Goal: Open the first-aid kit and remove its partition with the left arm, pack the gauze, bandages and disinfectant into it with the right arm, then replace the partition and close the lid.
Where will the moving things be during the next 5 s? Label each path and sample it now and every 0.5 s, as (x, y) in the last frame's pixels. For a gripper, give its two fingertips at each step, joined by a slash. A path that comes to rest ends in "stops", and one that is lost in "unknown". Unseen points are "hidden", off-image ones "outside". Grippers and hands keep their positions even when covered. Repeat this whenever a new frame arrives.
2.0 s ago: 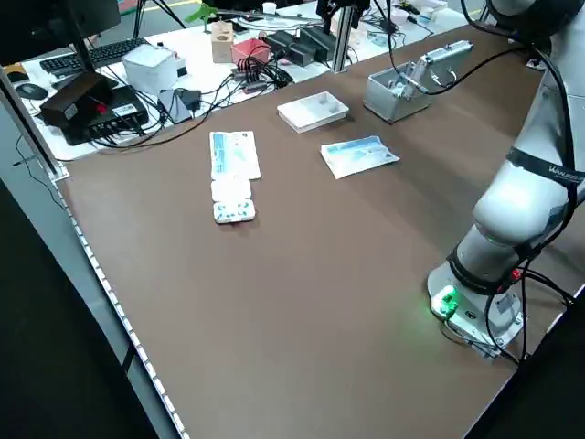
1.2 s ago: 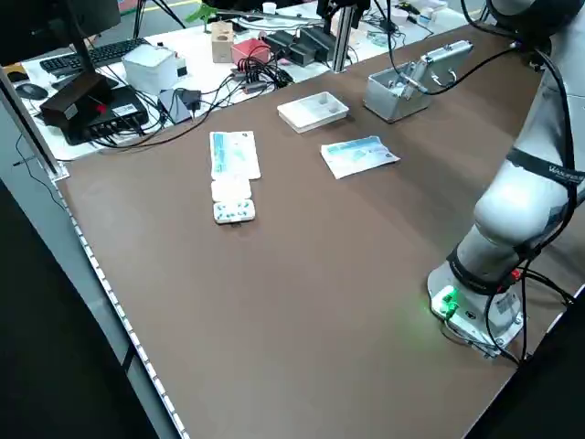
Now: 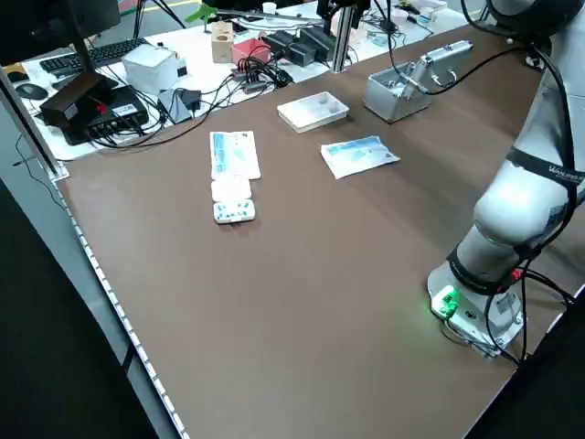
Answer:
black robot gripper: (326, 33)/(355, 27) (324, 36)/(352, 30) (322, 38)/(349, 33) (320, 41)/(347, 36) (319, 50)/(346, 44) (317, 68)/(343, 61) (314, 90)/(339, 83) (309, 107)/(332, 100) (303, 117)/(324, 111) (303, 118)/(319, 113) (304, 117)/(314, 114)

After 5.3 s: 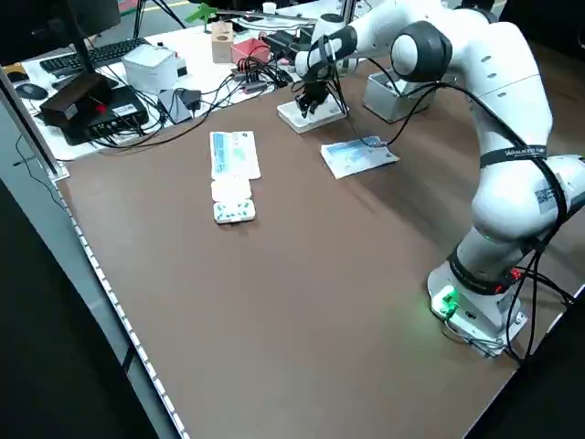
white plastic partition tray: (313, 112) (311, 109) (309, 107) (334, 92) (364, 74) (393, 57) (398, 58) (401, 60) (404, 64) (404, 69) (404, 74)
black robot gripper: (304, 117)/(312, 114) (305, 116)/(310, 114) (306, 114)/(309, 113) (331, 99)/(334, 98) (360, 81)/(363, 80) (389, 63)/(392, 62) (394, 64)/(397, 64) (398, 67)/(401, 66) (400, 70)/(403, 69) (401, 76)/(404, 75) (401, 82)/(404, 81)

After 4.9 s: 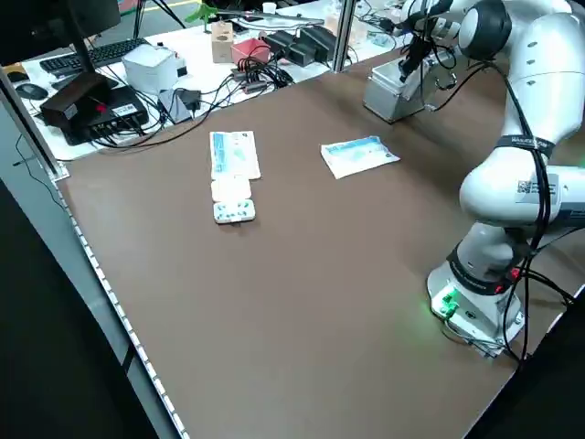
silver first-aid kit lid: (438, 69) (438, 69) (438, 69) (438, 69) (438, 69) (438, 69) (438, 69) (438, 69) (438, 69) (427, 70) (417, 71)
black robot gripper: (401, 81)/(404, 80) (401, 84)/(404, 83) (401, 86)/(404, 85) (400, 85)/(405, 82) (401, 75)/(410, 71) (401, 65)/(414, 60) (418, 61)/(431, 56) (444, 59)/(454, 56) (469, 58)/(477, 55) (447, 49)/(455, 46) (425, 41)/(432, 38)

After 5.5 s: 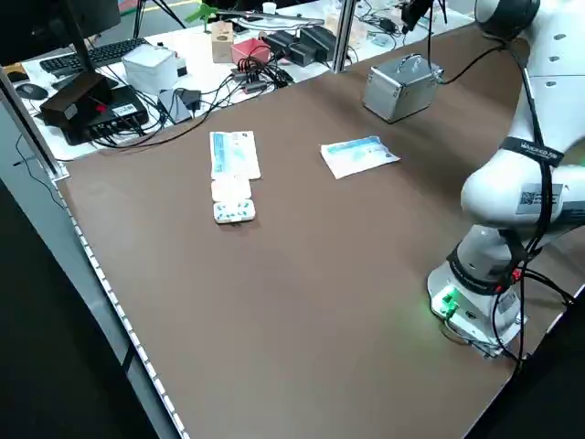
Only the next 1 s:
black robot gripper: (404, 33)/(411, 30) (373, 23)/(390, 20) (341, 12)/(369, 10)

